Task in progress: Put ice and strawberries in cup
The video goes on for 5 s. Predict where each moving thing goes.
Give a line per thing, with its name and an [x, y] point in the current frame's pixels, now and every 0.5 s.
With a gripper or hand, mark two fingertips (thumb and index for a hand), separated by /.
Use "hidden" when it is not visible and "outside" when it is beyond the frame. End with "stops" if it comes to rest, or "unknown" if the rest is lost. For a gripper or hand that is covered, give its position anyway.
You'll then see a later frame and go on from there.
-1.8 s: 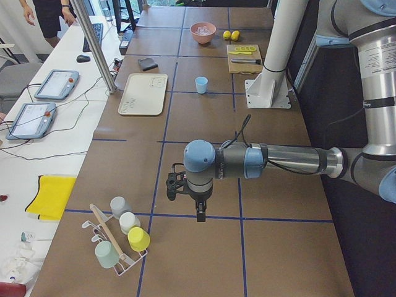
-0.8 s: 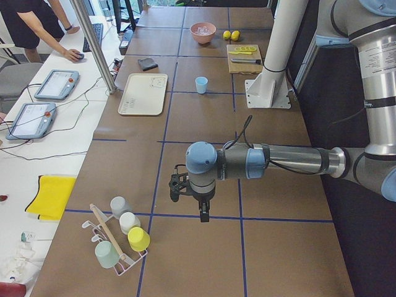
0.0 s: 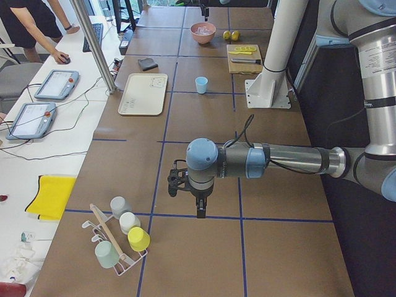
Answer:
clear ice cube: [207, 30] [207, 30] [207, 30] [207, 30] [207, 30] [207, 30] [207, 28] [207, 23] [207, 18] [205, 43] [204, 69]
hand on the left: [68, 56]/[67, 61] [73, 44]/[74, 48] [77, 31]/[82, 35] [75, 38]/[76, 42] [70, 50]/[67, 55] [69, 54]/[67, 59] [69, 56]/[67, 61] [69, 56]/[67, 61] [69, 56]/[67, 61] [71, 51]/[70, 55] [74, 45]/[74, 49]
robot's right gripper: [206, 21]/[203, 16] [208, 27]/[204, 22] [209, 29]/[205, 24] [209, 30]/[206, 26] [208, 30]/[204, 27] [207, 30]/[204, 27] [207, 30]/[205, 28] [206, 27]/[205, 26] [206, 19]/[205, 18] [205, 41]/[204, 40] [203, 71]/[203, 69]

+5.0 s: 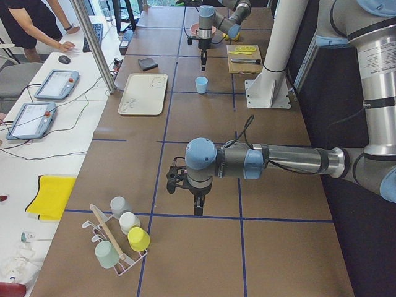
hand on the left: [74, 45]/[74, 49] [71, 48]/[71, 53] [68, 52]/[67, 58] [66, 55]/[66, 61] [70, 51]/[70, 56] [79, 39]/[82, 44] [73, 49]/[73, 54] [68, 56]/[66, 61] stops
robot's right gripper: [203, 71]/[203, 70] [202, 78]/[202, 77] [202, 79]/[202, 75] [202, 75]/[203, 70] [198, 55]/[199, 50] [196, 39]/[197, 33] [196, 29]/[198, 24] [197, 28]/[199, 22] [199, 31]/[201, 25] [200, 33]/[202, 27] [201, 34]/[203, 29]

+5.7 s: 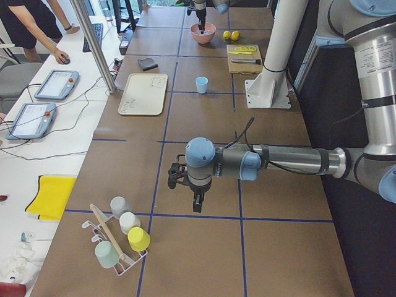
clear ice cube: [202, 33] [202, 33] [200, 33] [197, 34] [198, 53] [199, 73] hidden hidden hidden hidden hidden
hand on the left: [68, 56]/[66, 61] [69, 56]/[65, 61] [64, 52]/[59, 58] [56, 46]/[49, 54] outside outside [22, 14]/[22, 19] outside outside outside outside
hand on the right: [68, 33]/[79, 30] [68, 33]/[79, 30] [68, 33]/[79, 30] [68, 33]/[79, 30] outside outside [54, 2]/[58, 5] [56, 6]/[60, 9] [59, 12]/[63, 15] [61, 17]/[66, 20] outside
robot's right gripper: [202, 34]/[203, 31] [203, 34]/[203, 32] [202, 32]/[203, 30] [197, 35]/[198, 34] [197, 59]/[198, 57] [199, 74]/[200, 72] [201, 77]/[203, 75] [200, 74]/[204, 70] [199, 52]/[202, 48] [199, 33]/[199, 27] [201, 25]/[200, 18]

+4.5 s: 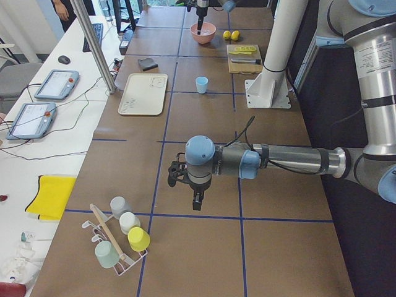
clear ice cube: hidden hidden [200, 30] [200, 30] [200, 30] [200, 30] [200, 30] [199, 32] [198, 39] [197, 47] [200, 63]
robot's right gripper: [198, 35]/[200, 29] [201, 25]/[200, 18] [200, 28]/[198, 21] [199, 31]/[198, 26] [200, 31]/[199, 26] [199, 31]/[199, 27] [199, 31]/[199, 29] [199, 30]/[199, 29] [197, 30]/[196, 29] [196, 50]/[197, 49] [198, 70]/[199, 69]

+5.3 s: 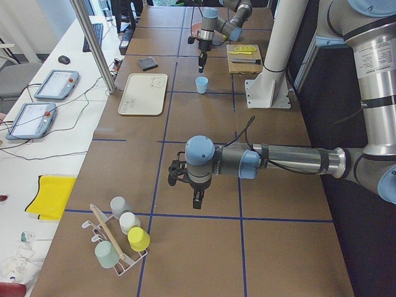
red strawberry: hidden hidden hidden hidden [196, 167] [196, 167] [196, 167] hidden [196, 167] [195, 151] [193, 125]
robot's left gripper: [199, 205]/[202, 184] [199, 205]/[202, 184] [199, 205]/[203, 184] [197, 194]/[200, 174] [193, 168]/[194, 153] [193, 173]/[193, 159] [192, 176]/[193, 162] [195, 175]/[195, 162] [197, 174]/[197, 166] [196, 165]/[196, 160] [193, 127]/[193, 122]
robot's right gripper: [200, 73]/[201, 73] [201, 75]/[202, 73] [200, 74]/[202, 71] [195, 56]/[199, 54] [192, 33]/[194, 31] [193, 30]/[194, 27] [193, 30]/[194, 27] [193, 30]/[194, 27] [193, 30]/[195, 27] [194, 30]/[195, 27] [195, 26]/[196, 23]

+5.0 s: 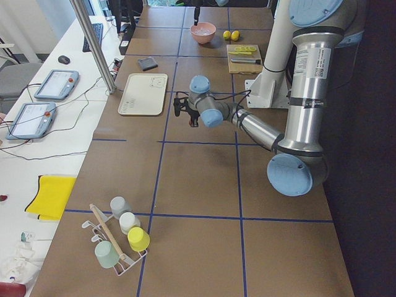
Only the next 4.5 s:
red strawberry: [193, 124] [203, 90] hidden hidden hidden hidden hidden hidden hidden hidden
robot's left gripper: [193, 126]/[193, 121] [204, 90]/[204, 85] [204, 82]/[204, 78] [204, 79]/[204, 75] [204, 81]/[203, 71] [198, 95]/[198, 83] [188, 120]/[194, 109] [179, 166]/[188, 150] [188, 194]/[194, 174] [199, 200]/[204, 179]
robot's right gripper: [195, 26]/[196, 23] [197, 23]/[198, 20] [197, 22]/[198, 19] [197, 22]/[198, 19] [198, 22]/[198, 19] [197, 16]/[197, 12] [196, 9]/[194, 5] [195, 1]/outside [197, 0]/outside [201, 1]/outside

